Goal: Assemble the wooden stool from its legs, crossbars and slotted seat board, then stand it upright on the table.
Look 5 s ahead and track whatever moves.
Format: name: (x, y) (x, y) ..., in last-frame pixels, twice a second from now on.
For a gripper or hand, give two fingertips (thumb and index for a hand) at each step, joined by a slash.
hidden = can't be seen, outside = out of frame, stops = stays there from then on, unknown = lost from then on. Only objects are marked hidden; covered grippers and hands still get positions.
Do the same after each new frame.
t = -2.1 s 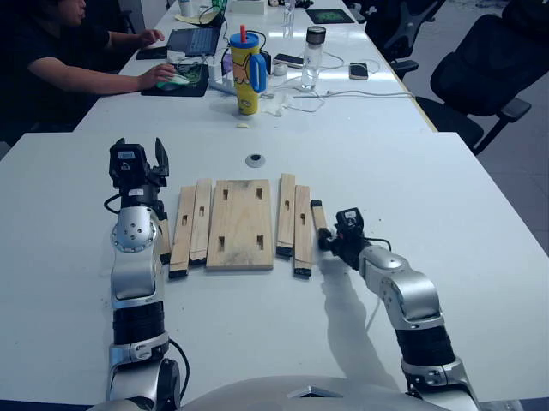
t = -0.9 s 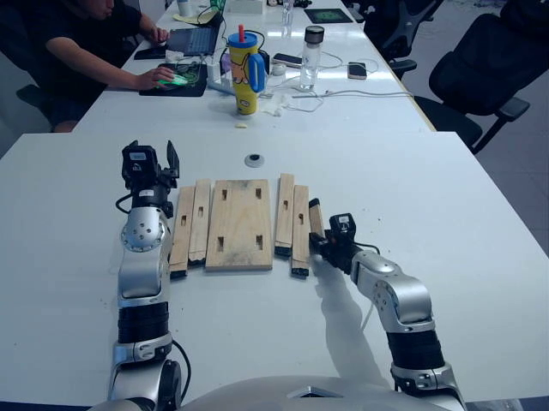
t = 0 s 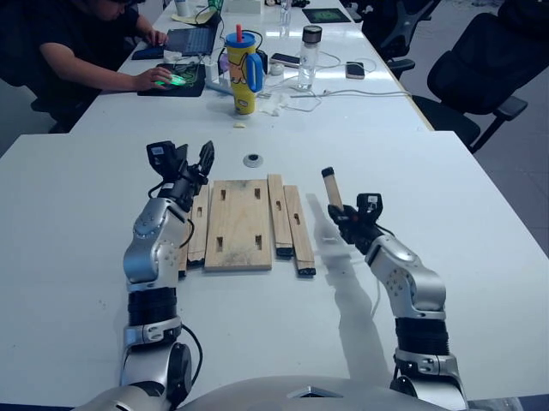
short wooden crossbar: (334, 194) (292, 159) (277, 172) (275, 169) (203, 179) (179, 187) (180, 190) (184, 192) (187, 195) (189, 200) (190, 199)
left gripper: (186, 144)/(211, 140) (247, 128)/(260, 128) (261, 130)/(274, 129) (259, 129)/(267, 131) (180, 148)/(188, 149) (154, 161)/(161, 162) (158, 164)/(166, 165) (166, 165)/(173, 166) (173, 169)/(180, 170) (178, 177)/(184, 179) (180, 176)/(196, 176)
right gripper: (329, 205)/(345, 205) (293, 182)/(310, 178) (279, 199)/(296, 190) (277, 195)/(295, 186) (301, 207)/(316, 203) (300, 207)/(314, 202) (296, 207)/(310, 202) (293, 209)/(308, 203) (289, 213)/(305, 207) (286, 222)/(300, 214) (285, 219)/(299, 212)

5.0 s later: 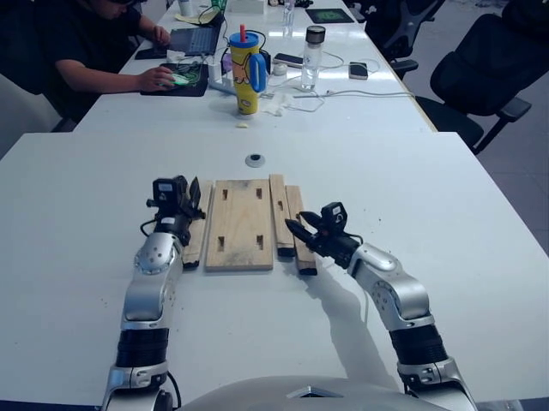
short wooden crossbar: hidden hidden (159, 238) (159, 238) (159, 238) (158, 237) (140, 163) (217, 103) (290, 108) (309, 129) (310, 143)
left gripper: (180, 176)/(196, 176) (142, 68)/(175, 69) (143, 121)/(171, 120) (125, 176)/(154, 175) (134, 228)/(158, 226) (149, 237)/(164, 234) (133, 166)/(148, 165) (208, 103)/(224, 110) (281, 105)/(295, 118) (296, 121)/(312, 136) (280, 113)/(304, 133)
right gripper: (285, 219)/(299, 212) (281, 221)/(295, 214) (280, 222)/(294, 214) (283, 222)/(296, 215) (284, 222)/(298, 215) (285, 221)/(299, 215) (299, 194)/(316, 190) (308, 129)/(325, 132) (315, 91)/(328, 96) (321, 86)/(333, 89) (324, 107)/(335, 104)

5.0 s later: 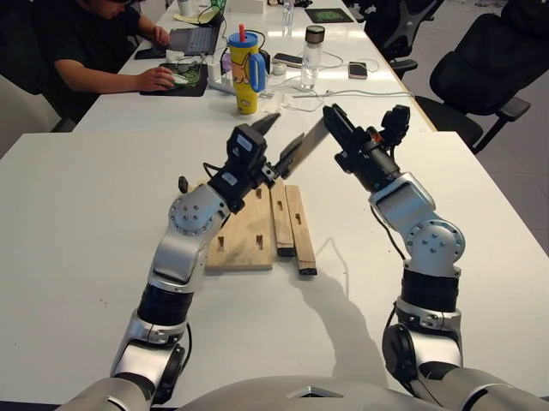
short wooden crossbar: (310, 143) (333, 165) (323, 199) (320, 199) (316, 201) (312, 202) (320, 207) stops
slotted wooden leg: (299, 229) (299, 229) (299, 229) (299, 229) (299, 229) (302, 231) (311, 235) (314, 235) (316, 234) stops
left gripper: (280, 113)/(304, 133) (238, 129)/(269, 141) (220, 119)/(253, 128) (223, 119)/(254, 128) (224, 117)/(255, 126) (224, 119)/(255, 127) (225, 124)/(257, 132) (218, 128)/(251, 134) (217, 126)/(250, 131) (216, 123)/(248, 129) (214, 122)/(246, 126)
right gripper: (324, 107)/(335, 104) (348, 134)/(357, 133) (336, 173)/(344, 171) (334, 174)/(342, 173) (328, 175)/(336, 174) (319, 175)/(326, 174) (322, 183)/(330, 182) (314, 180)/(324, 178) (313, 148)/(330, 144) (313, 115)/(335, 110) (307, 108)/(333, 102)
hand on the left: (162, 43)/(169, 40) (162, 43)/(170, 40) (161, 44)/(169, 41) (161, 43)/(170, 40) (159, 40)/(166, 36) (140, 37)/(146, 33) outside outside outside outside outside

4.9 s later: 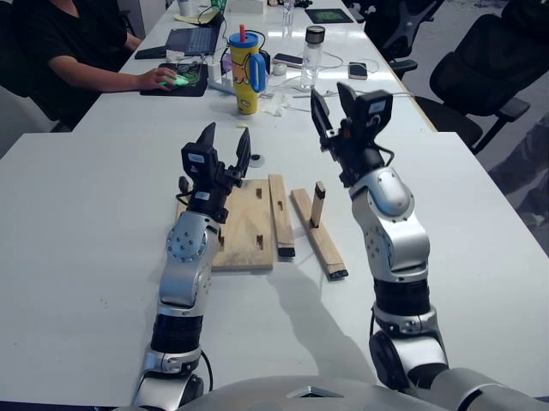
short wooden crossbar: (191, 197) (191, 197) (191, 197) (191, 197) (191, 197) hidden hidden hidden (191, 197) (190, 189) (189, 175)
slotted wooden leg: (182, 232) (182, 232) (182, 232) (182, 232) (182, 232) (182, 232) (182, 232) (182, 232) (182, 232) (176, 232) (167, 231)
slotted wooden leg: hidden hidden hidden hidden hidden (201, 222) (201, 222) (201, 222) (201, 222) (201, 212) (200, 196)
left gripper: (214, 122)/(247, 127) (212, 121)/(244, 125) (211, 121)/(244, 126) (208, 127)/(243, 132) (208, 130)/(246, 137) (207, 145)/(246, 154) (209, 151)/(247, 160) (207, 150)/(246, 161) (174, 166)/(222, 173) (159, 167)/(202, 174) (169, 152)/(196, 160)
right gripper: (312, 89)/(339, 82) (301, 137)/(324, 133) (317, 117)/(340, 112) (347, 121)/(371, 116) (348, 198)/(368, 193) (323, 236)/(343, 229) (313, 240)/(338, 234) (314, 218)/(336, 211) (340, 186)/(366, 180) (357, 163)/(387, 160) (358, 153)/(388, 152)

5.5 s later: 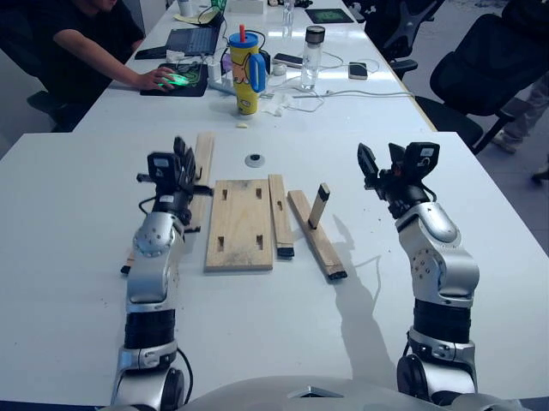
short wooden crossbar: (188, 161) (213, 60) (249, 91) (254, 99) (262, 127) (262, 158) (248, 188) (237, 213) (239, 215) (241, 216) (243, 217)
slotted wooden leg: (200, 181) (266, 95) (305, 135) (311, 145) (319, 163) (316, 181) (299, 198) (285, 211) stops
glowing computer mouse: (172, 81) hidden (172, 81) (172, 81) (171, 82) (171, 82) (173, 83) (176, 84) (180, 87) (184, 90) (186, 93)
left gripper: (178, 137)/(190, 147) (192, 36)/(207, 34) (238, 69)/(250, 67) (244, 76)/(255, 75) (160, 50)/(178, 52) (119, 68)/(140, 74) (177, 163)/(193, 177) (224, 239)/(236, 260) (226, 240)/(239, 260) (229, 240)/(242, 259) (230, 240)/(244, 258)
right gripper: (359, 143)/(389, 143) (345, 96)/(363, 102) (350, 85)/(341, 118) (349, 89)/(340, 100) (344, 111)/(347, 116) (329, 141)/(339, 140) (300, 177)/(306, 163) (278, 207)/(282, 182) (284, 213)/(291, 186) (290, 220)/(299, 190) (291, 226)/(305, 201)
hand on the left: outside outside outside (118, 62)/(121, 69) outside outside outside (111, 78)/(112, 84) outside outside outside
hand on the right: (166, 80)/(177, 73) (155, 79)/(166, 71) (163, 78)/(173, 70) (126, 44)/(135, 47) outside outside outside (88, 76)/(96, 82) (93, 81)/(101, 87) (98, 85)/(107, 91) (105, 89)/(114, 95)

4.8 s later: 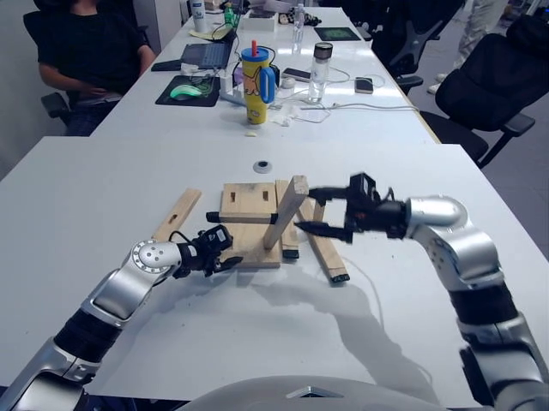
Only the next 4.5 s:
short wooden crossbar: (243, 218) (244, 216) (244, 215) (251, 211) (255, 209) (251, 205) (246, 207) (238, 216) (232, 220) (233, 220)
short wooden crossbar: (319, 210) (319, 210) (320, 211) (333, 209) (334, 208) (331, 203) (330, 197) stops
slotted wooden leg: (287, 213) (287, 212) (287, 211) (294, 206) (298, 201) (294, 195) (290, 194) (284, 204) (279, 209) (280, 209)
slotted wooden leg: (287, 218) (287, 218) (287, 218) (292, 217) (293, 214) (303, 169) (315, 105) (353, 52) (387, 21) (306, 39)
slotted wooden leg: (321, 237) (320, 237) (320, 237) (328, 236) (330, 235) (327, 230) (325, 225) stops
glowing computer mouse: (186, 92) (187, 93) (187, 93) (188, 93) (186, 93) (178, 88) (171, 82) stops
left gripper: (230, 241)/(244, 259) (231, 240)/(245, 257) (232, 239)/(245, 256) (237, 236)/(251, 253) (242, 234)/(256, 251) (238, 235)/(250, 252) (232, 240)/(242, 261) (222, 240)/(236, 270) (202, 241)/(218, 277) (172, 130)/(178, 172)
right gripper: (293, 223)/(305, 193) (289, 230)/(306, 215) (284, 238)/(307, 234) (290, 240)/(309, 235) (291, 232)/(308, 227) (302, 199)/(318, 189) (311, 147)/(333, 138) (340, 92)/(368, 96) (368, 64)/(398, 70) (311, 106)/(335, 104)
hand on the left: outside outside (135, 65)/(141, 71) (178, 52)/(185, 50) (184, 53)/(192, 52) (175, 47)/(183, 45) (166, 40)/(175, 38) (153, 27)/(160, 21) (127, 6)/(130, 1) (115, 7)/(112, 1)
hand on the right: (101, 88)/(111, 94) (111, 91)/(119, 96) (119, 94)/(125, 99) outside outside outside outside outside outside outside

